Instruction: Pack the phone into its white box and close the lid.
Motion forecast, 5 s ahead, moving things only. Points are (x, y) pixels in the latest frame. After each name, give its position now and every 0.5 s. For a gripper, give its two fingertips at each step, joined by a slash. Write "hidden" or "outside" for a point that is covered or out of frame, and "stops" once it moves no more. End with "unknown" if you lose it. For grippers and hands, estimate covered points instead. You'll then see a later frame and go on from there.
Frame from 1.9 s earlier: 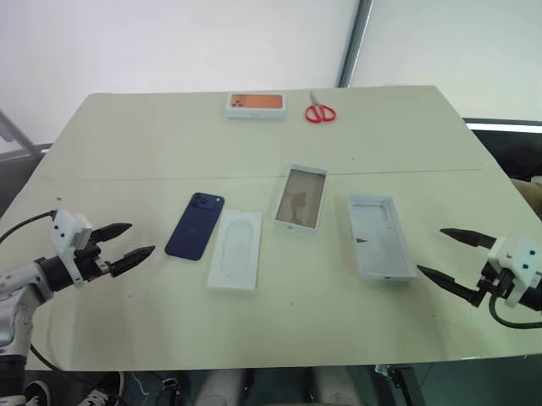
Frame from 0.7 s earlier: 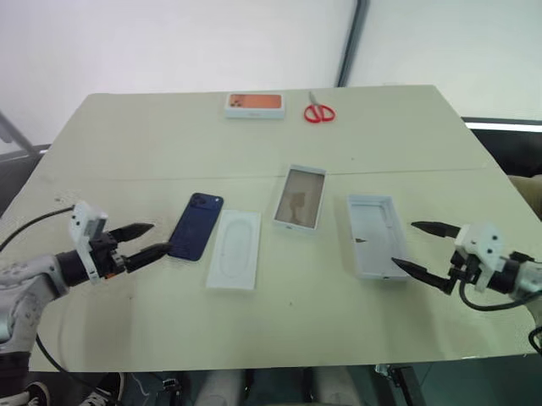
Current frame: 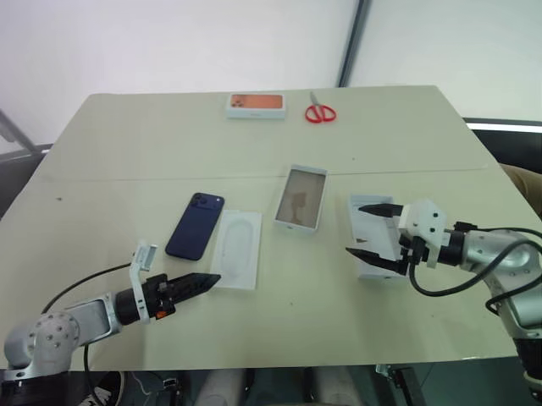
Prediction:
white insert tray: (235, 250) (238, 250) (247, 243) (225, 206) (223, 201) (215, 195) (234, 194) (258, 205) (278, 220) (278, 231) (279, 235)
white box base with brown interior: (301, 199) (301, 199) (301, 199) (301, 199) (298, 199) (290, 214) (278, 238) stops
left gripper: (221, 276)/(216, 279) (227, 272)/(222, 276) (229, 276)/(227, 278) (210, 239)/(208, 242) (208, 233)/(206, 236) (201, 228)/(198, 231) (218, 227)/(216, 229) (242, 237)/(239, 239) (262, 244)/(259, 247) (255, 247)/(252, 251) (216, 226)/(224, 233)
right gripper: (357, 209)/(345, 248) (357, 206)/(344, 246) (358, 205)/(344, 244) (323, 199)/(311, 236) (291, 212)/(282, 241) (285, 242)/(280, 249) (268, 248)/(265, 280) (306, 233)/(298, 265) (336, 219)/(325, 252) (320, 203)/(306, 236) (284, 212)/(278, 227)

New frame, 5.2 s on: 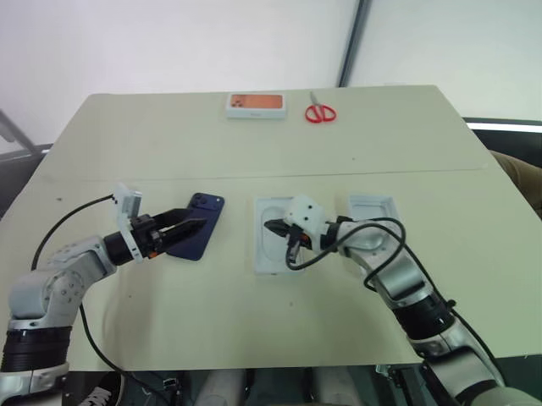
dark blue phone: (195, 226) (194, 226) (193, 227) (192, 227) (195, 227) (202, 229) (204, 229) (201, 226) (196, 230) (198, 222) (198, 214)
white insert tray: (279, 235) (277, 235) (274, 235) (274, 235) (274, 235) (274, 237) (274, 237) (271, 237) (268, 237) stops
white box base with brown interior: (279, 237) (277, 237) (274, 237) (274, 237) (274, 237) (274, 238) (274, 239) (271, 239) (268, 239) stops
left gripper: (191, 211)/(207, 221) (186, 211)/(201, 220) (179, 212)/(193, 219) (173, 220)/(178, 223) (184, 226)/(181, 229) (197, 228)/(192, 230) (205, 230)/(199, 233) (215, 232)/(208, 235) (208, 237)/(203, 240) (208, 234)/(204, 238) (209, 226)/(205, 230)
right gripper: (264, 222)/(264, 226) (261, 215)/(261, 218) (260, 204)/(260, 206) (232, 214)/(232, 217) (214, 230)/(214, 234) (217, 232)/(217, 237) (219, 233)/(219, 238) (217, 233)/(217, 238) (215, 233)/(215, 238) (234, 237)/(231, 253) (257, 240)/(252, 272)

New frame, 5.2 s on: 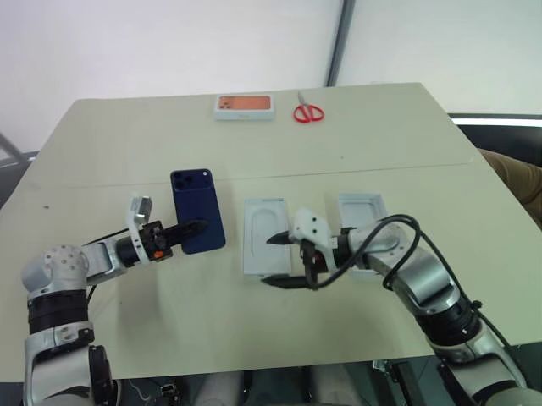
dark blue phone: (197, 211) (204, 209) (212, 210) (222, 213) (236, 225) (245, 231) (250, 232) (251, 235) (256, 236) (284, 237) (309, 239)
white insert tray: (267, 237) (271, 238) (268, 238) (257, 237) (252, 236) (250, 235) (251, 236) (251, 236) (256, 236) (284, 237) (309, 239)
white box base with brown interior: (267, 239) (271, 240) (268, 240) (257, 238) (252, 238) (250, 237) (251, 237) (251, 238) (256, 238) (285, 238) (309, 240)
white box lid with blue phone picture: (371, 235) (375, 236) (378, 237) (378, 237) (378, 237) (378, 237) (378, 237) (378, 237) (379, 237) (383, 239) (387, 240)
left gripper: (209, 222)/(206, 227) (214, 222)/(211, 226) (222, 223)/(218, 227) (231, 228)/(227, 231) (243, 237)/(239, 240) (251, 237)/(245, 241) (247, 232)/(241, 237) (231, 227)/(226, 231) (216, 230)/(214, 232) (255, 240)/(253, 242) (285, 245)/(283, 248)
right gripper: (266, 242)/(260, 280) (263, 257)/(261, 281) (266, 255)/(264, 275) (269, 235)/(263, 267) (293, 223)/(282, 256) (304, 219)/(292, 249) (299, 217)/(287, 247) (294, 215)/(282, 243) (293, 220)/(286, 235) (311, 229)/(309, 237) (331, 240)/(332, 243)

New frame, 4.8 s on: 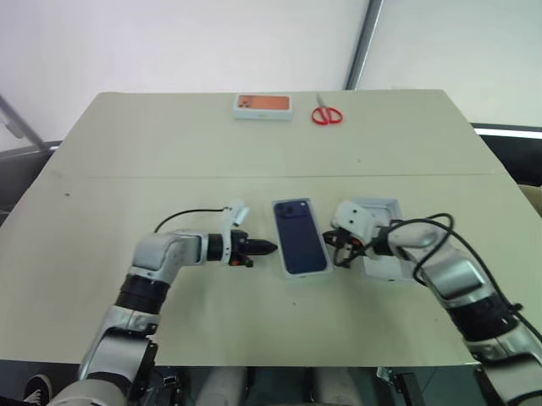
dark blue phone: (301, 237) (316, 240) (318, 241) (318, 241) (318, 241) (318, 241) (318, 241) (314, 241) (311, 240) stops
white insert tray: (301, 237) (316, 240) (318, 241) (318, 241) (318, 241) (318, 241) (318, 241) (314, 241) (311, 240) stops
white box base with brown interior: (302, 239) (316, 241) (319, 243) (319, 243) (319, 243) (319, 243) (319, 243) (315, 243) (312, 242) stops
white box lid with blue phone picture: (385, 239) (388, 240) (390, 240) (395, 239) (395, 239) (395, 239) (390, 238) (372, 221) (330, 176) (305, 200) (280, 223)
left gripper: (278, 246)/(276, 249) (291, 245)/(290, 247) (295, 247)/(293, 249) (273, 237)/(271, 239) (237, 200)/(249, 221) (228, 208)/(236, 239) (232, 219)/(238, 252) (233, 217)/(240, 250) (232, 209)/(241, 238) (236, 219)/(242, 237) (241, 229)/(243, 236)
right gripper: (323, 234)/(324, 238) (339, 244)/(340, 248) (342, 244)/(343, 248) (350, 244)/(350, 246) (375, 219)/(358, 231) (352, 227)/(346, 249) (346, 237)/(349, 253) (349, 224)/(350, 230) (310, 180)/(313, 185) (290, 199)/(293, 203) (269, 217)/(273, 221)

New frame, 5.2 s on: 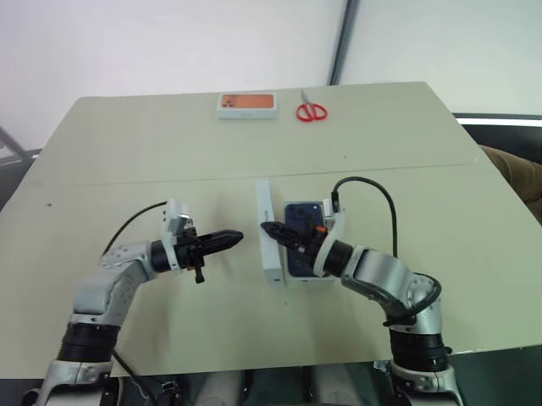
dark blue phone: (307, 239) (309, 240) (312, 240) (313, 240) (315, 240) (320, 241) hidden hidden hidden hidden hidden
white box base with brown interior: (307, 241) (310, 242) (313, 242) (314, 242) (316, 242) (320, 242) (321, 243) hidden hidden hidden hidden
white box lid with blue phone picture: (270, 233) (282, 234) (296, 239) (302, 245) (304, 245) (308, 244) (316, 242) (322, 239) (324, 237) stops
left gripper: (242, 233)/(243, 236) (266, 235)/(267, 238) (288, 234)/(288, 236) (281, 239)/(281, 241) (268, 246)/(268, 249) (275, 245)/(275, 247) (287, 236)/(287, 239) (293, 231)/(293, 234) (296, 229)/(296, 231) stops
right gripper: (261, 224)/(265, 228) (296, 216)/(300, 221) (332, 209)/(334, 214) (337, 217)/(338, 220) (328, 223)/(329, 226) (327, 223)/(328, 226) (337, 225)/(338, 228) (345, 227)/(346, 230) (347, 226)/(348, 230) stops

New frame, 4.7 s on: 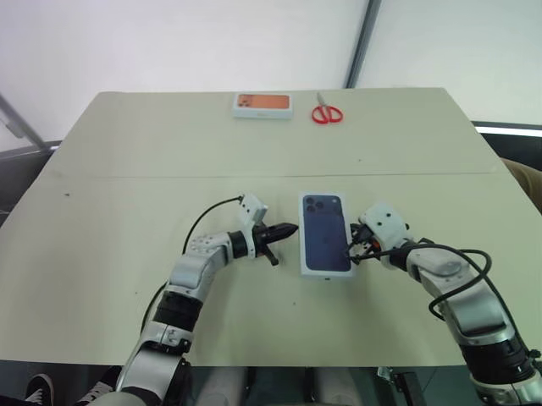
left gripper: (299, 226)/(299, 228) (298, 228)/(298, 230) (301, 222)/(301, 225) (300, 229)/(300, 231) (301, 238)/(301, 240) (304, 237)/(304, 239) (304, 232)/(304, 234) (302, 235)/(302, 238) (307, 208)/(307, 211) (300, 232)/(304, 239) (245, 213)/(262, 235)
right gripper: (349, 225)/(350, 228) (350, 228)/(351, 232) (351, 223)/(351, 227) (352, 226)/(353, 229) (353, 235)/(354, 238) (355, 234)/(355, 238) (353, 230)/(354, 233) (352, 239)/(353, 243) (351, 214)/(352, 217) (333, 235)/(330, 244) (342, 211)/(324, 244)

